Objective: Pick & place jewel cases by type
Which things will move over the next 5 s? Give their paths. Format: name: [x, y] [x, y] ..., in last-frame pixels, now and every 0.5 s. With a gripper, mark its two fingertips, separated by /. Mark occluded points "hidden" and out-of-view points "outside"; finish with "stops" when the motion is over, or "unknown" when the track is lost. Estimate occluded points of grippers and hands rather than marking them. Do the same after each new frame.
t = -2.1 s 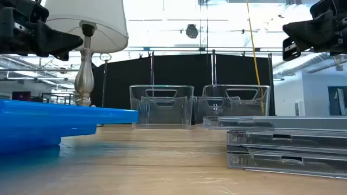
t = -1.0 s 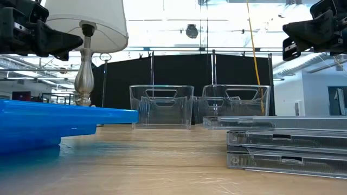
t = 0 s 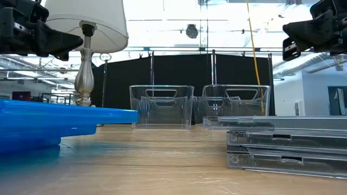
left gripper: [83, 42]/[81, 39] [83, 42]/[81, 39] [83, 42]/[81, 39] [83, 42]/[81, 39] [83, 42]/[81, 39] [83, 42]/[81, 39] [83, 42]/[81, 39] [83, 42]/[81, 39] [82, 41]/[80, 37] [79, 39]/[74, 35] [73, 39]/[69, 34]
right gripper: [283, 27]/[284, 29] [283, 27]/[284, 29] [283, 27]/[284, 29] [283, 27]/[284, 29] [283, 27]/[284, 29] [283, 27]/[284, 29] [283, 27]/[284, 29] [283, 26]/[284, 28] [281, 23]/[282, 25] [270, 9]/[271, 12] outside

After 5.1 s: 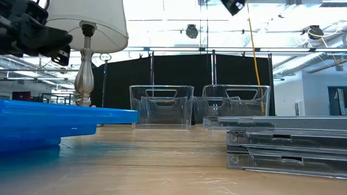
right gripper: outside outside outside [153, 24]/[155, 46] [149, 38]/[155, 70] [145, 49]/[156, 86] [142, 67]/[155, 101] [136, 87]/[151, 120] [129, 97]/[145, 127] [124, 93]/[141, 126] [122, 92]/[140, 126]

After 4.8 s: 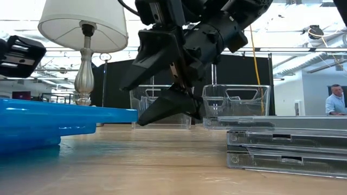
blue Blu-ray case: [59, 112] [59, 112] [59, 112] [59, 112] [58, 110] [57, 110] [62, 91] [95, 58] [142, 27] [168, 30] [172, 49]
right gripper: [121, 89]/[139, 123] [124, 97]/[141, 129] [127, 104]/[144, 135] [114, 98]/[132, 132] [106, 94]/[112, 124] [109, 99]/[106, 120] [128, 58]/[127, 72] outside outside outside [192, 26]/[194, 28]

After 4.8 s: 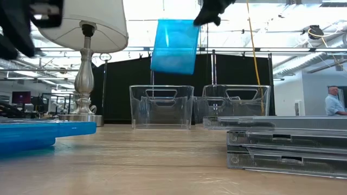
blue Blu-ray case: [175, 47] [167, 53] [160, 59] [154, 67] [155, 77] [156, 88] [159, 97] [158, 95] [153, 119] [152, 125] [152, 125]
clear plastic bin: [162, 107] [157, 107] [153, 106] [150, 106] [151, 106] [152, 106] stops
left gripper: [13, 57]/[31, 54] [23, 62]/[39, 60] [32, 67]/[47, 65] [41, 71]/[54, 70] [48, 72]/[60, 70] [55, 73]/[66, 71] [60, 75]/[71, 73] [57, 76]/[68, 74] stops
right gripper: [194, 22]/[196, 24] [188, 31]/[191, 33] [182, 40]/[185, 42] [178, 50]/[181, 51] [180, 59]/[183, 61] [182, 69]/[185, 70] [184, 76]/[187, 77] [183, 76]/[186, 77] [181, 80]/[185, 82] [172, 74]/[175, 76] [160, 66]/[163, 67]

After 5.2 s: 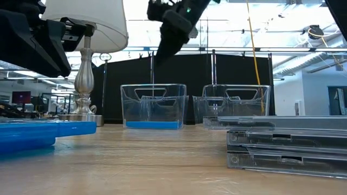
blue Blu-ray case: [152, 125] [152, 125] [152, 125] [151, 125] [146, 125] stops
clear plastic bin: [154, 106] [154, 106] [154, 106] [152, 106] [147, 105] stops
right gripper: [155, 64]/[157, 66] [150, 77]/[153, 79] [150, 88]/[153, 92] [151, 92]/[153, 95] [153, 99]/[155, 101] [151, 98]/[153, 100] [150, 98]/[152, 100] [151, 98]/[154, 100] [170, 57]/[173, 59] [212, 21]/[214, 23] [226, 47]/[228, 49]

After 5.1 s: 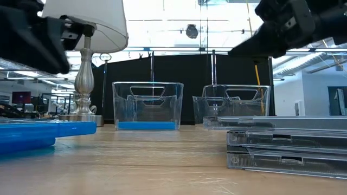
clear CD jewel case: [281, 123] [281, 123] [281, 123] [281, 123] [281, 123] [281, 123] [281, 123] [281, 123] [284, 123] [288, 123] [288, 123]
left gripper: [55, 72]/[67, 71] [94, 77]/[99, 74] [176, 43]/[181, 38] [205, 53]/[213, 44] [189, 83]/[202, 67] [192, 108]/[209, 82] [194, 134]/[215, 99] [203, 135]/[223, 100] [219, 134]/[236, 94] [224, 129]/[238, 90] [224, 130]/[238, 91]
right gripper: [228, 53]/[230, 55] [228, 47]/[230, 50] [259, 54]/[261, 57] outside outside outside outside [316, 102]/[322, 105] [313, 106]/[322, 108] [314, 110]/[323, 112] [317, 114]/[324, 117]

